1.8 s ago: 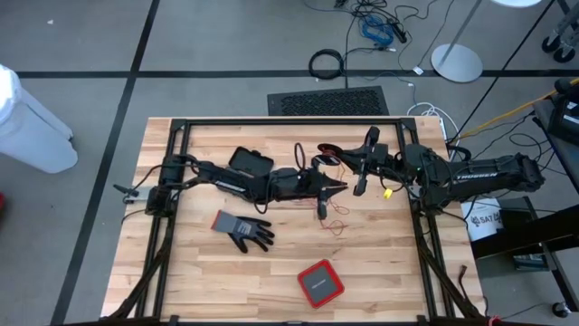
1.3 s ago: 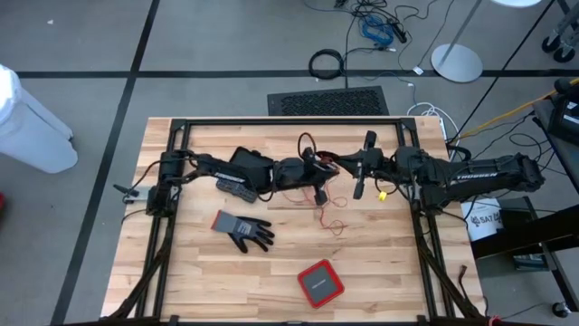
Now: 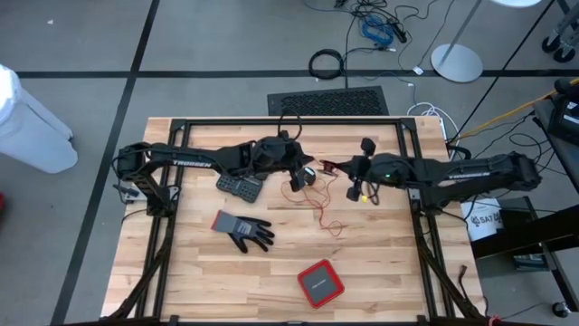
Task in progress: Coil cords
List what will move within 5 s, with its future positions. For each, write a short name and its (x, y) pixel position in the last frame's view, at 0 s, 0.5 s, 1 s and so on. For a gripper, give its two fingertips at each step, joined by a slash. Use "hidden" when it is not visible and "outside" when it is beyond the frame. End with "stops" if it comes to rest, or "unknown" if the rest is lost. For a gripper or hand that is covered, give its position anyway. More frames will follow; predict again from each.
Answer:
black spool of red wire: (328, 168) (320, 157) (316, 149) (318, 146) (322, 146) (324, 147) stops
robot's left gripper: (313, 159)/(313, 159) (316, 164)/(316, 164) (324, 167)/(324, 168) (326, 168)/(327, 173) (328, 160)/(331, 170) (337, 170)/(339, 180) (338, 176)/(339, 186) (338, 173)/(340, 180) (336, 186)/(338, 192) (334, 170)/(338, 178) (337, 167)/(340, 175)
robot's right gripper: (335, 165)/(335, 165) (327, 154)/(327, 154) (322, 147)/(322, 147) (324, 145)/(324, 145) (330, 144)/(330, 144) (330, 146)/(330, 146) stops

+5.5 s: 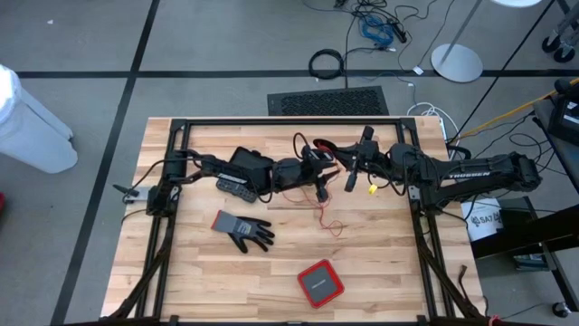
black spool of red wire: (323, 150) (323, 151) (326, 159) (327, 165) (325, 162) (323, 152) (314, 150) (318, 153) (323, 155) (326, 156) (329, 156)
thin red wire: (322, 200) (322, 200) (317, 195) (310, 187) (307, 184) (307, 186) (307, 187) (308, 187) stops
robot's left gripper: (338, 165)/(340, 172) (338, 170)/(338, 170) (316, 154)/(316, 154) (295, 141)/(295, 141) (302, 151)/(302, 151) (312, 164)/(312, 164) (326, 177)/(326, 177) (319, 165)/(319, 165) (314, 157)/(315, 159) (318, 160)/(319, 164) (321, 170)/(322, 174)
robot's right gripper: (329, 149)/(329, 149) (329, 149)/(329, 149) (333, 156)/(333, 156) (336, 163)/(336, 163) (334, 156)/(334, 156) (331, 151)/(331, 151) (320, 149)/(320, 149) (319, 151)/(319, 151) (327, 156)/(327, 156) (332, 152)/(332, 152) (336, 151)/(336, 151)

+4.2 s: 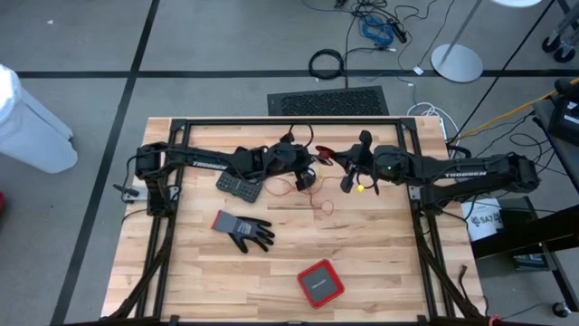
black spool of red wire: (324, 156) (327, 156) (329, 156) (331, 158) (332, 164) (330, 167) (322, 159) (315, 158) stops
thin red wire: (310, 187) (312, 186) (313, 186) (313, 186) (308, 183) (299, 174) (302, 180) (305, 187) stops
robot's left gripper: (314, 157)/(316, 161) (320, 163)/(321, 168) (320, 171)/(321, 175) (315, 177)/(315, 177) (296, 156)/(296, 156) (290, 150)/(290, 150) (299, 169)/(299, 169) (318, 188)/(318, 188) (313, 172)/(313, 172) (313, 162)/(313, 162) (316, 163)/(316, 163)
robot's right gripper: (329, 155)/(329, 155) (333, 152)/(333, 152) (336, 152)/(336, 152) (336, 154)/(336, 154) (339, 165)/(339, 165) (337, 165)/(337, 165) (329, 158)/(329, 158) (318, 153)/(318, 153) (315, 159)/(315, 159) stops

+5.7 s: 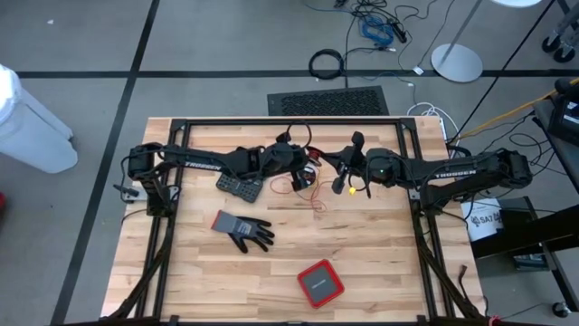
black spool of red wire: (314, 157) (314, 156) (316, 156) (317, 159) (322, 155) (327, 151) (330, 153) (331, 158) (333, 167) (328, 156) (320, 149)
thin red wire: (306, 188) (306, 188) (305, 188) (306, 187) (306, 186) (307, 185) (308, 184) (308, 183) (309, 176) (309, 182) (309, 186)
robot's left gripper: (311, 157)/(311, 157) (308, 153)/(308, 153) (308, 148)/(310, 151) (310, 144)/(314, 154) (310, 145)/(315, 158) (316, 151)/(319, 164) (319, 156)/(321, 166) (315, 157)/(315, 158) (312, 147)/(312, 147) (315, 165)/(315, 165) (322, 166)/(322, 166)
robot's right gripper: (321, 156)/(321, 156) (321, 159)/(321, 159) (323, 158)/(323, 158) (326, 157)/(326, 157) (330, 154)/(330, 154) (335, 151)/(335, 151) (339, 150)/(339, 150) (339, 156)/(339, 156) (340, 165)/(340, 165) (336, 154)/(336, 154) (326, 147)/(326, 147)

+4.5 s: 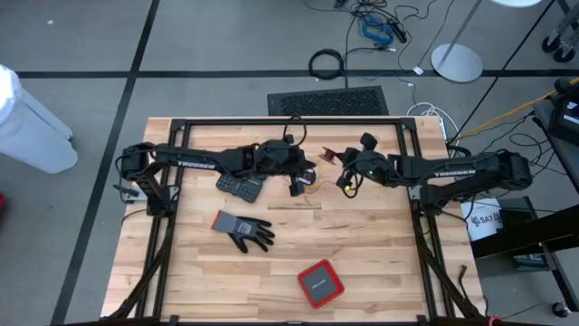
black spool of red wire: (328, 156) (320, 149) (317, 146) (323, 148) (331, 151) (337, 151) (340, 154) (340, 161) (335, 167) stops
robot's left gripper: (315, 165)/(315, 165) (322, 166)/(322, 166) (319, 157)/(319, 157) (319, 151)/(322, 156) (320, 147)/(323, 155) (321, 154)/(322, 159) (316, 162)/(317, 166) (322, 167)/(323, 172) (325, 167)/(326, 172) (326, 174)/(326, 179) (324, 176)/(324, 180)
robot's right gripper: (336, 154)/(336, 154) (326, 147)/(326, 147) (325, 145)/(325, 145) (332, 148)/(332, 148) (340, 149)/(340, 149) (346, 150)/(346, 150) (348, 152)/(348, 152) (348, 161)/(348, 161) (343, 165)/(343, 165) stops

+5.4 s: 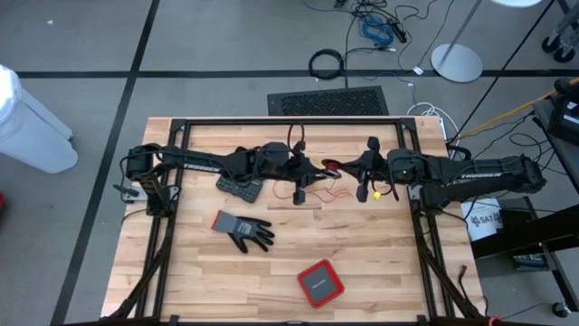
black spool of red wire: (331, 168) (331, 169) (330, 170) (330, 171) (327, 173) (325, 179) (323, 186) (325, 193) stops
thin red wire: (316, 191) (316, 191) (316, 191) (316, 191) (315, 193) (316, 196) (318, 199) stops
robot's left gripper: (326, 174)/(326, 178) (328, 175)/(328, 180) (328, 178)/(328, 178) (327, 180)/(327, 180) (327, 184)/(327, 184) (327, 185)/(327, 185) (326, 185)/(326, 188) (320, 174)/(320, 185) (320, 179)/(320, 190) (320, 178)/(322, 186) (322, 185)/(325, 191)
robot's right gripper: (339, 166)/(339, 166) (339, 166)/(339, 166) (338, 167)/(338, 167) (339, 170)/(339, 168) (330, 172)/(330, 170) (327, 171)/(327, 171) (327, 170)/(327, 170) (335, 164)/(335, 164) (342, 173)/(342, 173) (343, 183)/(344, 181) (342, 186)/(344, 183)

